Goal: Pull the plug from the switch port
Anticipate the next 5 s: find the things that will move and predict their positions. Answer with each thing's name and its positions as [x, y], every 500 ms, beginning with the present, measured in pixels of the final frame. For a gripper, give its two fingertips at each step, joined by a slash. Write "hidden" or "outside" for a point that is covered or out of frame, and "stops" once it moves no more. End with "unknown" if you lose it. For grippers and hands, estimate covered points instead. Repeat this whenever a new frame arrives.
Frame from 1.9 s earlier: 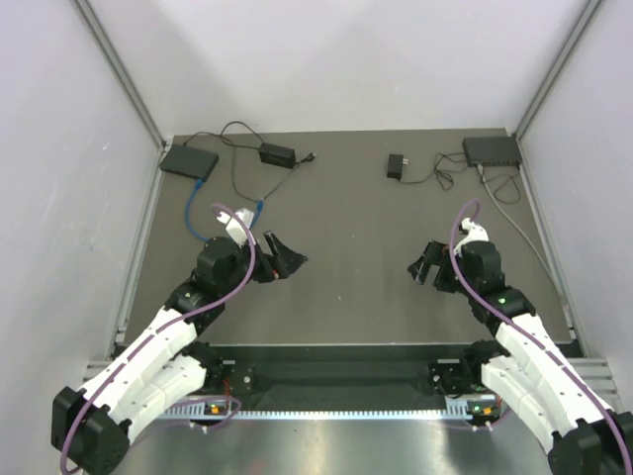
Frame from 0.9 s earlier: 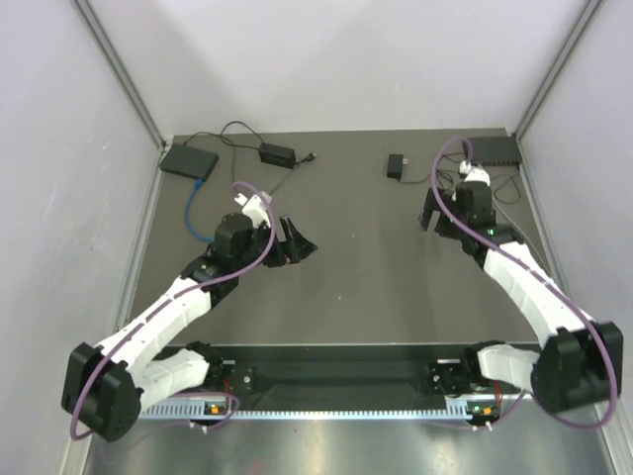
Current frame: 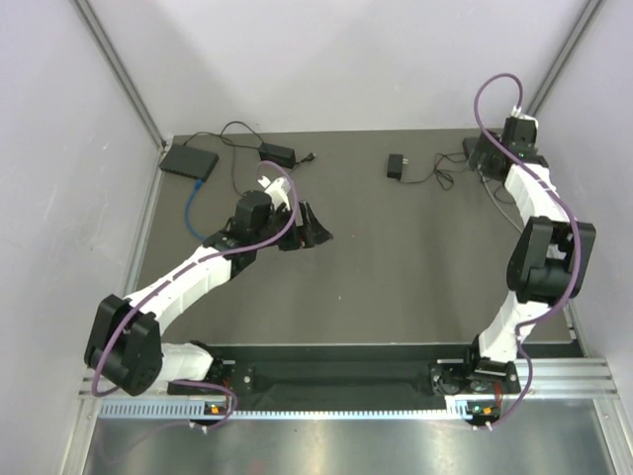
black network switch: [492, 151] [492, 151] [492, 151] [492, 151] [492, 151] [482, 177] [477, 207] [477, 220] stops
grey ethernet cable: [532, 246] [532, 246] [532, 246] [532, 248] [531, 249] [519, 267] [512, 296] [506, 312] stops
robot's left gripper: [309, 239]/[331, 236] [311, 235]/[333, 233] [312, 237]/[334, 235] [312, 237]/[334, 235] [312, 237]/[334, 235] [319, 230]/[335, 228] [337, 225]/[352, 222] [341, 222]/[356, 219] [345, 213]/[361, 212] stops
robot's right gripper: [474, 167]/[503, 177] [476, 168]/[494, 173] [479, 175]/[493, 178] [478, 166]/[489, 168] [479, 176]/[481, 177] [472, 194]/[472, 194] [463, 237]/[463, 237] [461, 240]/[475, 242] [449, 200]/[466, 202] [427, 178]/[445, 179] [418, 189]/[432, 190]

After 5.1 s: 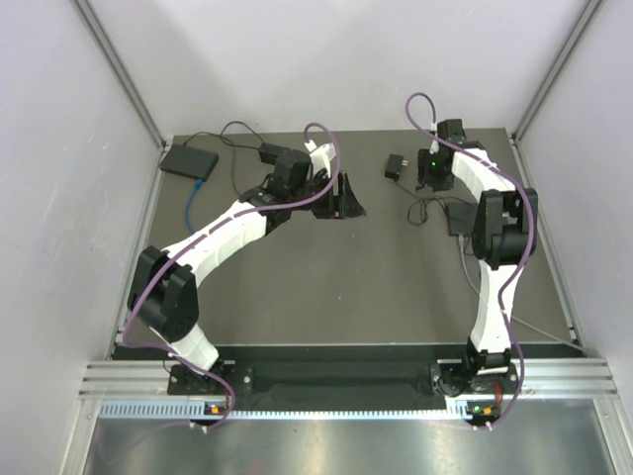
black network switch: [477, 220] [477, 220] [477, 220] [477, 220] [477, 220] [476, 220] [475, 220] [464, 218] [460, 222] stops
small black power adapter: [395, 166] [395, 166] [399, 178] [397, 223] stops
robot's left gripper: [348, 213]/[365, 213] [347, 213]/[365, 213] [346, 211]/[364, 211] [353, 204]/[370, 203] [406, 198]/[425, 202] [424, 206]/[441, 211] [423, 208]/[440, 213] [421, 210]/[438, 215] [423, 215]/[436, 218] [434, 214]/[441, 216] [435, 228]/[441, 230]
robot's right gripper: [417, 190]/[432, 190] [416, 198]/[426, 198] [400, 223]/[400, 223] [393, 230]/[402, 231] [474, 222]/[481, 225] [463, 234]/[471, 237] [457, 242]/[463, 244] [445, 239]/[446, 239] [436, 249]/[447, 251] [446, 246]/[453, 251] [446, 245]/[449, 249]

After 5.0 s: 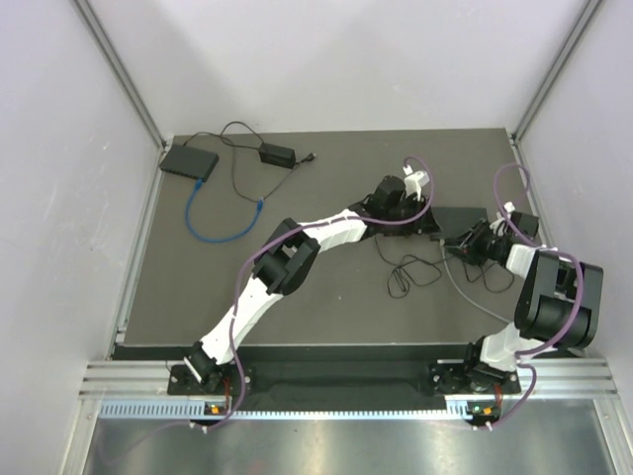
robot's left gripper: [435, 228]/[441, 230] [434, 224]/[440, 226] [436, 223]/[442, 224] [436, 222]/[442, 223] [436, 223]/[441, 223] [436, 223]/[441, 223] [436, 223]/[441, 223] [437, 223]/[442, 224] [437, 224]/[442, 225] [434, 225]/[441, 226] [421, 223]/[435, 227]

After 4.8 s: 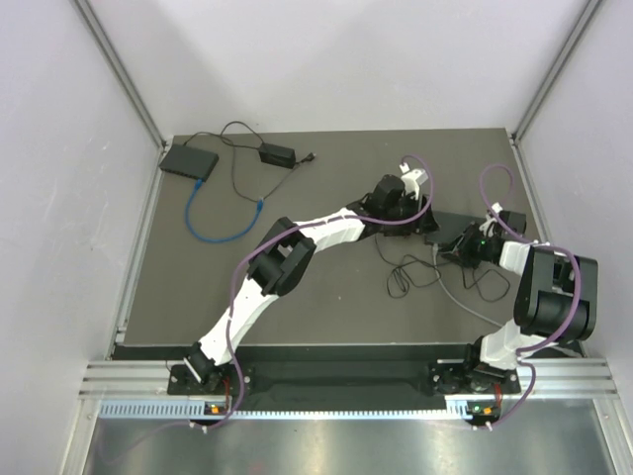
small black power adapter: [397, 227] [397, 227] [397, 227] [397, 227] [397, 227] [389, 230] [379, 234] stops
robot's left gripper: [426, 224]/[439, 228] [421, 223]/[435, 226] [427, 224]/[440, 226] [428, 223]/[439, 225] [427, 223]/[439, 224] [426, 223]/[439, 224] [415, 221]/[428, 231] [413, 224]/[422, 234] [424, 228]/[433, 239] stops
robot's right gripper: [441, 252]/[443, 254] [450, 246]/[454, 250] [448, 234]/[451, 237] [441, 238]/[444, 243] [440, 235]/[442, 240] [440, 237]/[440, 239] [440, 236]/[440, 237] [441, 236]/[441, 237] [445, 243]/[446, 243] [446, 250]/[446, 250] [444, 240]/[446, 244]

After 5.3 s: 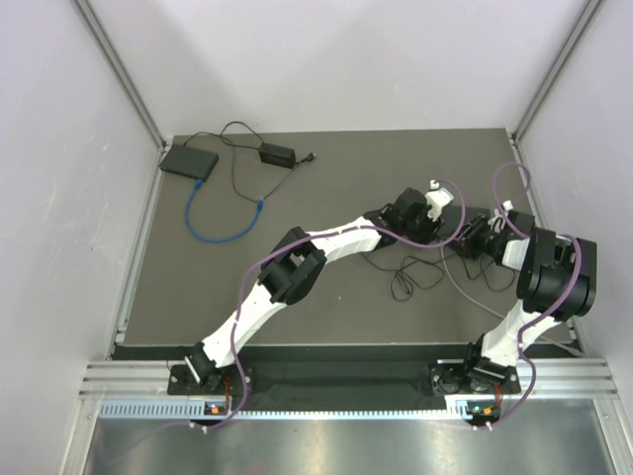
grey ethernet cable: [497, 315] [495, 314] [494, 317] [491, 321] [482, 313] [453, 270] [417, 216] [410, 181] [397, 156] [378, 161] [394, 176]
robot's left gripper: [424, 228]/[433, 237] [424, 228]/[433, 237] [425, 227]/[434, 237] [427, 228]/[436, 237] [417, 228]/[428, 237] [397, 185]/[412, 191] [366, 201]/[383, 207] [343, 194]/[361, 198] [308, 189]/[327, 191] [305, 193]/[324, 195] [340, 214]/[363, 222]
robot's right gripper: [443, 236]/[445, 240] [443, 238]/[443, 238] [443, 241]/[443, 241] [440, 250]/[440, 250] [442, 240]/[442, 240] [433, 188]/[433, 188] [416, 107]/[416, 107] [410, 73]/[410, 73] [407, 36]/[407, 36] [346, 76]/[346, 76] [370, 91]/[370, 91]

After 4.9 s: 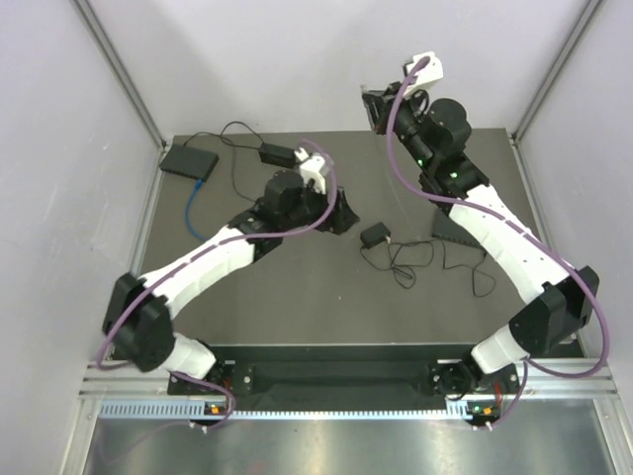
grey ethernet cable: [390, 178] [425, 160] [419, 170] [425, 169] [424, 176] [427, 178] [432, 172] [430, 174] [428, 178] [423, 169] [420, 162]
robot's left gripper: [336, 211]/[358, 219] [378, 239]/[395, 253] [403, 243]/[414, 263] [408, 255]/[408, 255] [411, 245]/[411, 245] [416, 244]/[423, 262] [411, 239]/[417, 259] [412, 256]/[412, 256] [419, 248]/[419, 248] [409, 255]/[416, 267] [396, 205]/[410, 221]
robot's right gripper: [368, 92]/[368, 92] [443, 72]/[443, 72] [436, 82]/[436, 82] [442, 79]/[442, 79] [439, 94]/[439, 94] [442, 95]/[442, 95] [454, 83]/[454, 83] [455, 83]/[455, 83] [450, 98]/[450, 98] [461, 89]/[461, 89] [465, 77]/[465, 77]

